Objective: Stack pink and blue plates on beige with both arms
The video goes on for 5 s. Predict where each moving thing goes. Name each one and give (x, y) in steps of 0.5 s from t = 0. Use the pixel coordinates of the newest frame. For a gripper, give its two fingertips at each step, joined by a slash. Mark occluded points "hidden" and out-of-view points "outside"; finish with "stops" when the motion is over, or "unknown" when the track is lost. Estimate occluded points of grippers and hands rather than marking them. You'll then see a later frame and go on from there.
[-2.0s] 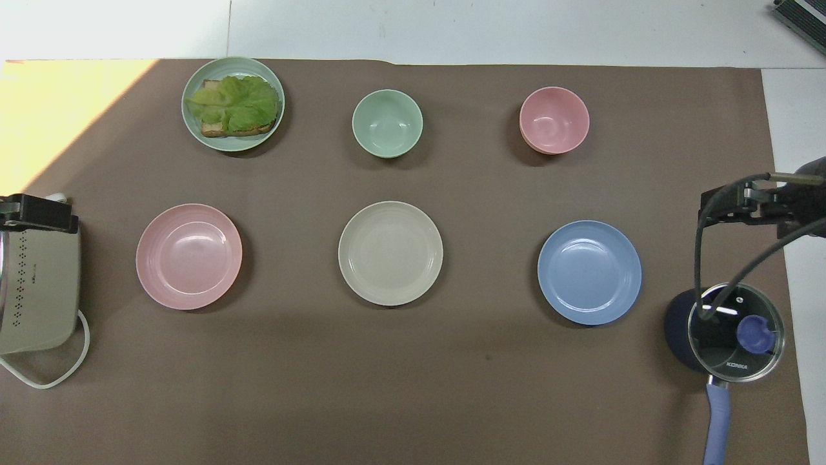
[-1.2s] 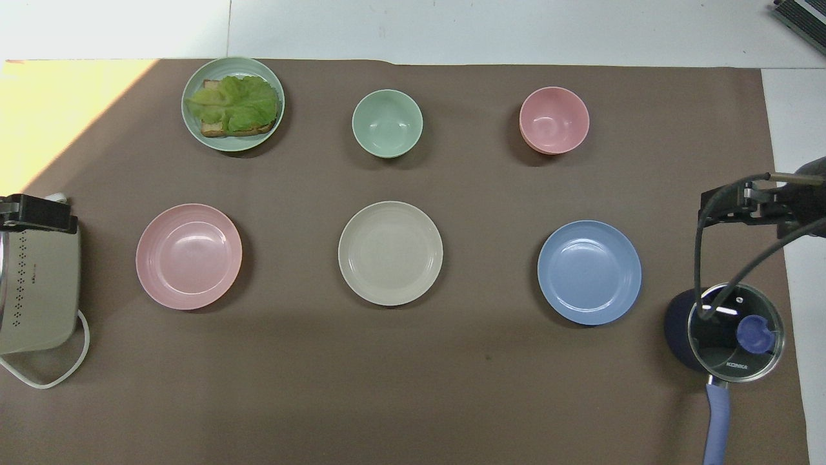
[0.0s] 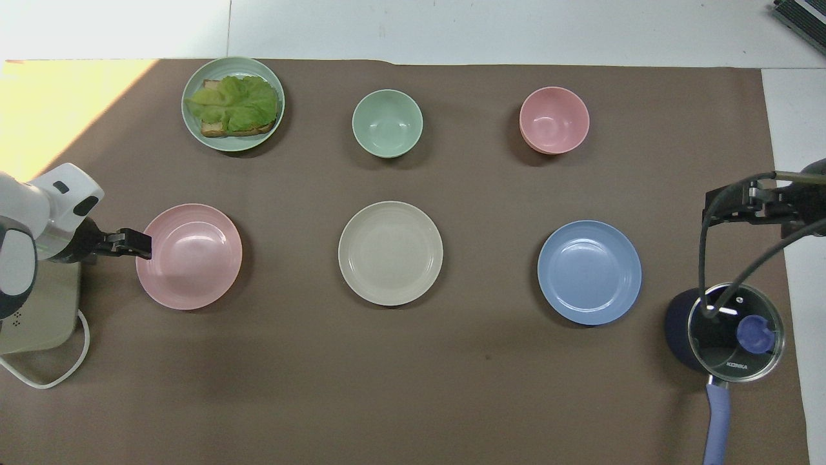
pink plate: (188, 256) (188, 256) (188, 256) (202, 274) (244, 270) (363, 268) (392, 261) stops
robot's left gripper: (143, 251)/(91, 256) (155, 267)/(108, 276) (160, 275)/(126, 284) (145, 288)/(142, 289) (183, 279)/(181, 280) (310, 278)/(308, 279) (345, 272)/(332, 276) (297, 236)/(251, 250) (190, 203)/(133, 209) (133, 199)/(65, 199) (132, 199)/(63, 200)
robot's right gripper: (784, 229)/(709, 218) (784, 229)/(709, 218) (784, 229)/(709, 218) (784, 229)/(709, 218) (784, 229)/(709, 218) (785, 229)/(710, 218) (791, 220)/(717, 207) (773, 213)/(703, 201) (696, 233)/(639, 226) (669, 256)/(621, 254) (661, 271)/(622, 269)

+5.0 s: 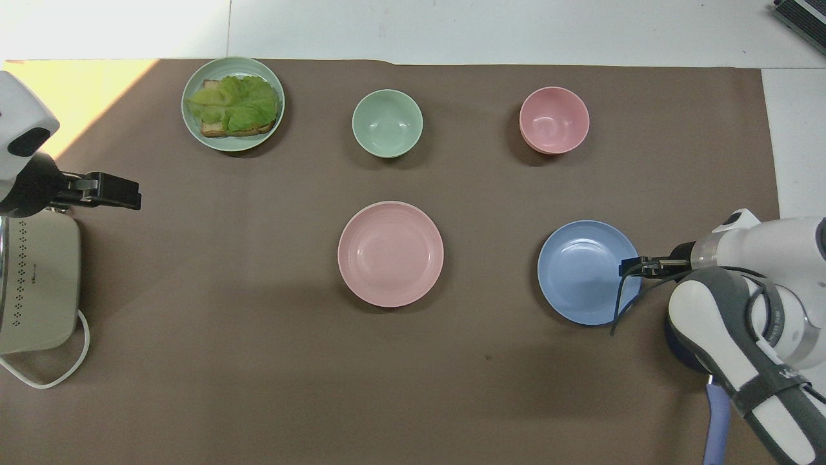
blue plate: (590, 273) (590, 273) (584, 269) (560, 242) (438, 234) (391, 246) stops
robot's right gripper: (660, 272)/(622, 269) (649, 274)/(618, 272) (632, 270)/(631, 270) (622, 246)/(621, 245) (493, 243)/(491, 243) (443, 255)/(441, 255) (446, 253)/(441, 252) (502, 245)/(461, 234) (638, 221)/(584, 208) (769, 219)/(703, 205) (811, 220)/(735, 205)

